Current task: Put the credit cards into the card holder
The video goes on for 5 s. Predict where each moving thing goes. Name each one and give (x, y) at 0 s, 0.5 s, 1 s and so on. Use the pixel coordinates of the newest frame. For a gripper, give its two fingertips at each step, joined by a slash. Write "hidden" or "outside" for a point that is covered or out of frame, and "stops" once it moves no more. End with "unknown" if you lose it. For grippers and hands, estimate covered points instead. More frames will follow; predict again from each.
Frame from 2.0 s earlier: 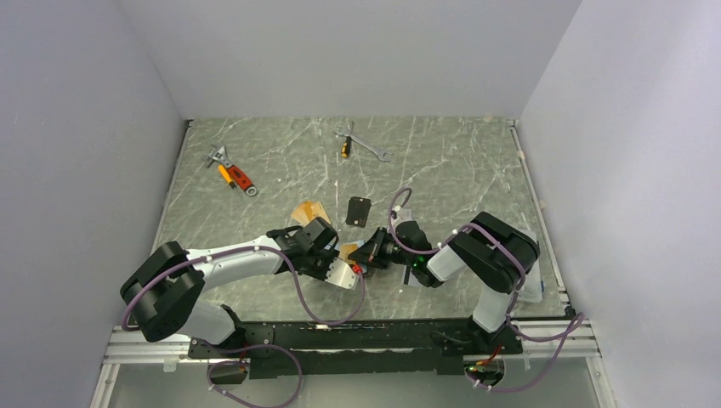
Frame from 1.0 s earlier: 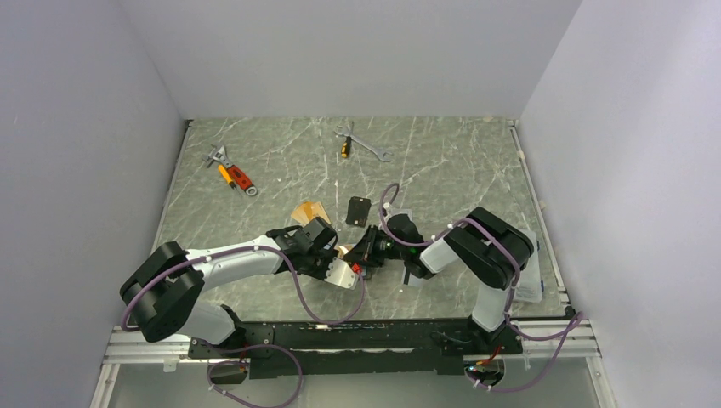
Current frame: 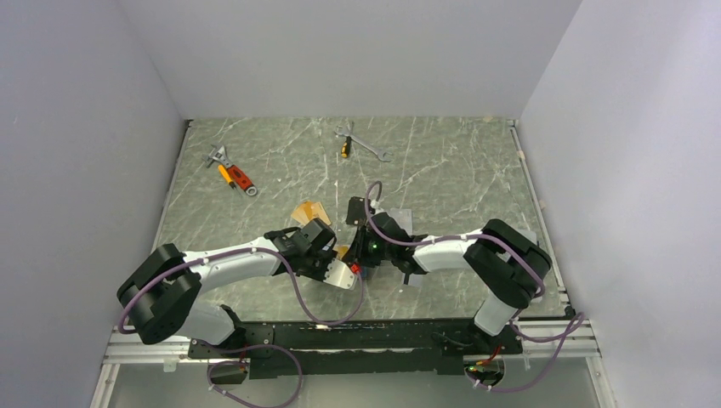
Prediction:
grey card holder with blue lining: (348, 266) (346, 266) (344, 265) (342, 265) (342, 265) (349, 265) (379, 264) (397, 262) stops
gold credit card: (341, 256) (339, 259) (336, 263) (335, 265) (335, 265) (341, 265) (370, 264) hidden hidden (390, 257) (389, 257)
robot's right gripper: (342, 260)/(346, 261) (336, 259)/(342, 260) (345, 260)/(345, 260) (342, 257)/(342, 257) (346, 257)/(346, 257) (342, 259)/(342, 259) (344, 256)/(351, 257) (370, 263)/(385, 266) (384, 245)/(410, 253) (409, 268)/(436, 281) (411, 263)/(428, 273)

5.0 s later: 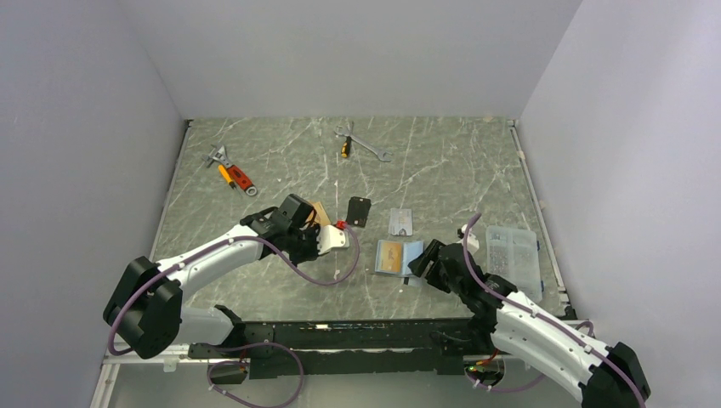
grey card holder with blue lining: (400, 258) (391, 253) (386, 251) (380, 247) (350, 228) (341, 221) (337, 219) (336, 227) (346, 251) (343, 262) (339, 262)
gold credit card: (390, 257) (381, 253) (377, 250) (372, 246) (338, 231) (330, 224) (325, 220) (322, 223) hidden hidden hidden
robot's left gripper: (315, 257)/(316, 259) (319, 260)/(319, 262) (324, 262)/(324, 265) (327, 263)/(327, 265) (319, 242)/(319, 244) (308, 234)/(308, 236) (314, 231)/(315, 233) (316, 228)/(316, 231) (330, 246)/(330, 248) (339, 254)/(339, 256) (344, 260)/(344, 262)
robot's right gripper: (411, 263)/(429, 273) (411, 260)/(416, 262) (401, 255)/(411, 260) (398, 252)/(399, 252) (363, 223)/(363, 223) (360, 221)/(361, 221) (358, 226)/(358, 226) (346, 231)/(346, 231) (348, 254)/(348, 254) (354, 267)/(361, 273) (373, 260)/(378, 264)

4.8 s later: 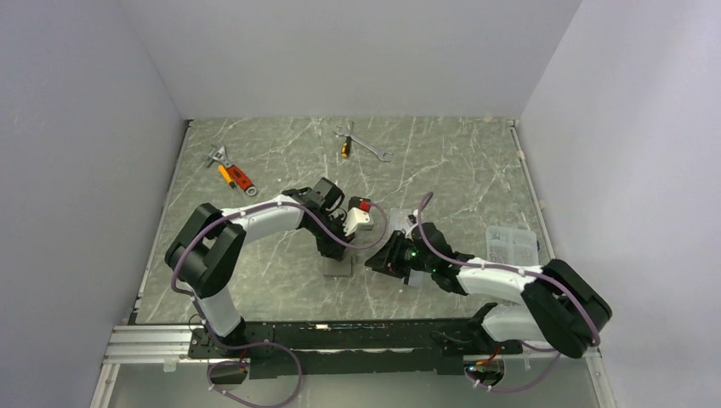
robot's left gripper: (342, 258)/(342, 260) (344, 261)/(345, 264) (321, 181)/(332, 215) (312, 243)/(313, 264) (339, 268)/(333, 288) (339, 273)/(336, 283) (337, 275)/(336, 276) stops
robot's right gripper: (367, 262)/(373, 266) (380, 262)/(387, 267) (373, 250)/(385, 258) (368, 240)/(383, 247) (372, 244)/(385, 251) (368, 242)/(381, 248) (359, 249)/(371, 254) (349, 251)/(361, 254) (354, 259)/(361, 260) (354, 255)/(357, 255) (361, 258)/(365, 259)

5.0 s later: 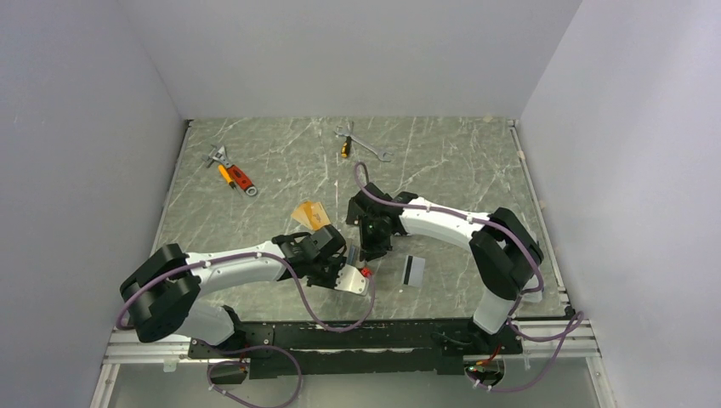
robot's left gripper: (332, 278)/(332, 278) (331, 274)/(331, 274) (332, 274)/(332, 274) (340, 267)/(340, 267) (342, 273)/(342, 273) (342, 273)/(342, 273) (342, 274)/(342, 274) (342, 274)/(342, 274) (332, 253)/(330, 260) (320, 265)/(316, 275) (328, 261)/(324, 270)
robot's right gripper: (361, 259)/(366, 259) (364, 260)/(369, 260) (367, 257)/(367, 257) (366, 260)/(367, 260) (367, 261)/(367, 261) (355, 258)/(355, 258) (350, 254)/(350, 254) (343, 252)/(343, 252) stops

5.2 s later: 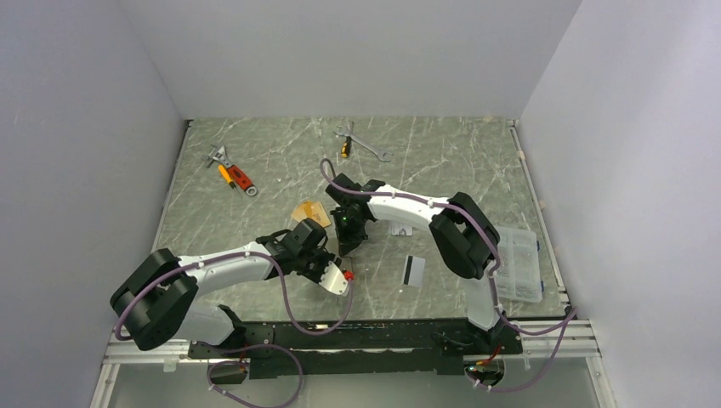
robot's left gripper: (329, 261)/(325, 270) (328, 261)/(324, 269) (329, 256)/(325, 265) (310, 245)/(308, 255) (267, 200)/(280, 232) (229, 200)/(255, 223) (227, 198)/(255, 218) (237, 190)/(265, 208) (298, 221)/(310, 250) (332, 248)/(328, 281) (343, 253)/(336, 277)
robot's right gripper: (342, 255)/(343, 255) (342, 257)/(342, 257) (343, 260)/(343, 260) (343, 261)/(343, 261) (343, 262)/(344, 261) (326, 258)/(343, 255) (326, 242)/(359, 235) (408, 177)/(439, 185) (360, 243)/(387, 241) (340, 244)/(362, 242) (358, 247)/(362, 247)

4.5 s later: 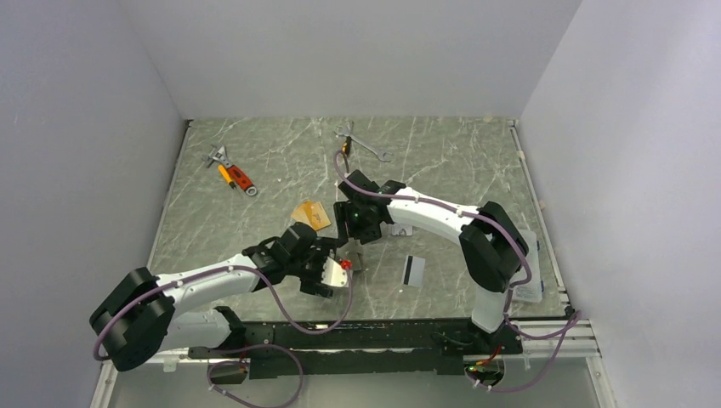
robot's left gripper: (333, 249)/(328, 281) (343, 253)/(336, 276) (342, 262)/(338, 274) (341, 265)/(338, 273) (340, 267)/(338, 273) (340, 267)/(338, 272) (340, 267)/(338, 272) (340, 267)/(337, 272) (332, 252)/(327, 267) (282, 206)/(290, 239) (236, 206)/(258, 224)
robot's right gripper: (341, 244)/(361, 242) (359, 247)/(363, 247) (363, 246)/(363, 246) (352, 253)/(352, 252) (351, 252)/(351, 252) (350, 249)/(350, 249) (349, 250)/(350, 250) (348, 251)/(349, 251) (349, 252)/(350, 252) stops

